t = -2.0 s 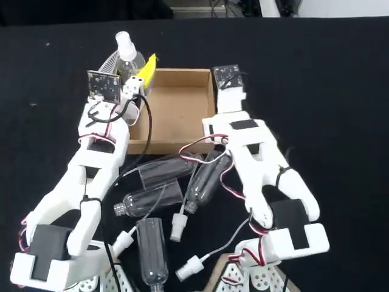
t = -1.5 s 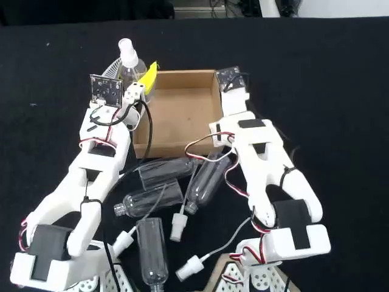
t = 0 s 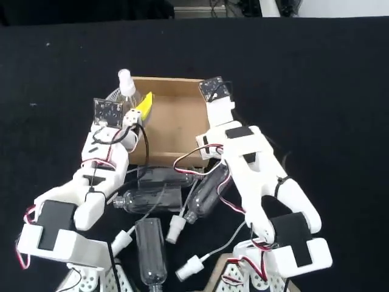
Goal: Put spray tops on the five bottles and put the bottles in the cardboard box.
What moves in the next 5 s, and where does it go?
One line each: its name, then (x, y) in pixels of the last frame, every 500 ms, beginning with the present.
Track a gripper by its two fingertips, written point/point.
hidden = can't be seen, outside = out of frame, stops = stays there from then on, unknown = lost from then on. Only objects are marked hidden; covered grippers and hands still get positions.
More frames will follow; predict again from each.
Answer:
clear bottle with spray top: (130, 99) (126, 96) (121, 92) (123, 91) (124, 91) stops
cardboard box: (168, 122) (165, 122) (162, 122) (161, 122) stops
left gripper: (120, 88)/(151, 92) (113, 82)/(146, 85) (107, 77)/(141, 78) (110, 75)/(142, 77) (112, 74)/(143, 76) (115, 73)/(146, 76) (117, 73)/(155, 81) (117, 74)/(157, 83) (115, 73)/(156, 83) (114, 73)/(155, 82) (113, 76)/(155, 86)
right gripper: (208, 139)/(216, 137) (207, 134)/(215, 132) (205, 129)/(213, 127) (207, 131)/(217, 129) (210, 133)/(221, 131) (212, 135)/(224, 133) stops

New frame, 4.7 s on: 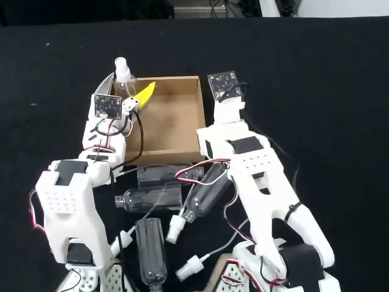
left gripper: (114, 72)/(155, 82) (112, 78)/(154, 88) (105, 78)/(150, 88) (88, 91)/(121, 94) (78, 115)/(117, 115) (83, 152)/(124, 151) (113, 191)/(142, 193) (136, 224)/(161, 227) (134, 228)/(171, 229) (134, 232)/(171, 234) (137, 237)/(170, 241)
right gripper: (212, 135)/(224, 133) (212, 135)/(224, 133) (212, 135)/(224, 133) (212, 135)/(224, 133) (214, 135)/(226, 133) (216, 136)/(228, 133) (241, 134)/(253, 134) (253, 134)/(264, 135) (262, 130)/(273, 132) stops

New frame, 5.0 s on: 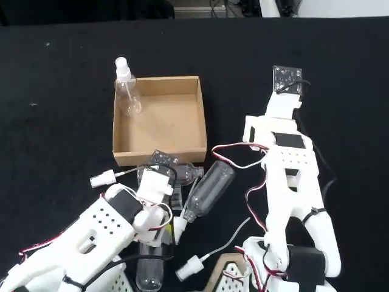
clear plastic bottle: (151, 260) (153, 257) (155, 251) (154, 249) (151, 250) (149, 248) (147, 248) (148, 250) (147, 239) (114, 184) (47, 173)
left gripper: (137, 237)/(170, 241) (139, 235)/(172, 238) (139, 233)/(177, 238) (138, 234)/(178, 240) (136, 231)/(171, 236) (133, 228)/(173, 232) (133, 232)/(179, 240) (137, 233)/(175, 245) (140, 217)/(171, 230) (96, 172)/(127, 161) (18, 176)/(35, 151)

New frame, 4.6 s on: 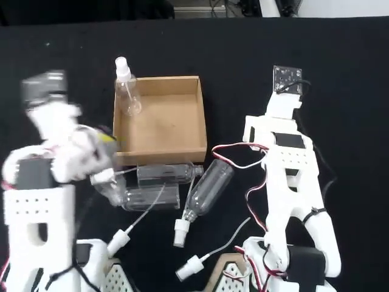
clear plastic bottle: (106, 171) (33, 174) (21, 191) (16, 192) (16, 192) (17, 193) (23, 195) (33, 197) (29, 211) (28, 215) (28, 216)
left gripper: (85, 162)/(115, 145) (1, 180)/(15, 152) (0, 199)/(15, 152) (2, 202)/(28, 165) (1, 192)/(21, 194) (8, 184)/(24, 204) (14, 189)/(35, 208) (16, 195)/(38, 216) (10, 207)/(28, 228) (24, 206)/(47, 232) (29, 203)/(54, 230)

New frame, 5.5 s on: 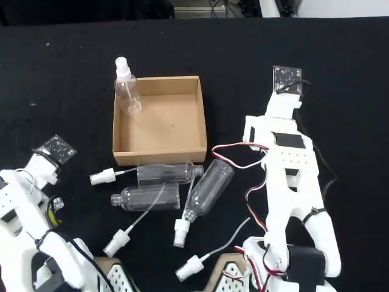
clear plastic bottle: (28, 216) (28, 216) (28, 217) (29, 220) (25, 234) (25, 235) (24, 236) (22, 231) (24, 213) (23, 194) (6, 200)
left gripper: (33, 200)/(58, 225) (32, 198)/(55, 222) (32, 201)/(48, 224) (32, 202)/(49, 224) (15, 213)/(45, 226) (15, 215)/(55, 236) (15, 222)/(47, 238) (13, 216)/(43, 223) (9, 196)/(40, 193) (6, 179)/(32, 167) (0, 189)/(9, 170)
right gripper: (262, 130)/(274, 131) (262, 130)/(274, 131) (262, 130)/(274, 131) (262, 130)/(274, 131) (262, 130)/(274, 131) (262, 130)/(274, 131) (262, 130)/(274, 131) (265, 127)/(277, 128) (232, 149)/(241, 146) (177, 189)/(183, 177) (145, 217)/(145, 200)

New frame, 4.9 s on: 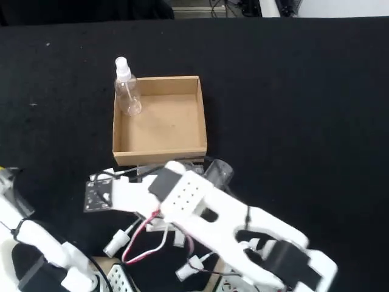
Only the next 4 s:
clear plastic bottle: (7, 196) (0, 214) (0, 214) (0, 214) (0, 213) (0, 210) (0, 204) stops
clear plastic bottle: (147, 198) (131, 196) stops
white spray top with tube: (126, 232) (126, 232) (126, 232) (126, 232) (128, 232) (128, 232) (129, 232) (135, 232) hidden
right gripper: (150, 213)/(150, 197) (126, 234)/(123, 210) (122, 240)/(118, 217) (120, 242)/(115, 222) (121, 243)/(115, 225) (121, 244)/(117, 227) (121, 244)/(118, 227) (125, 246)/(122, 232) (125, 245)/(123, 232)

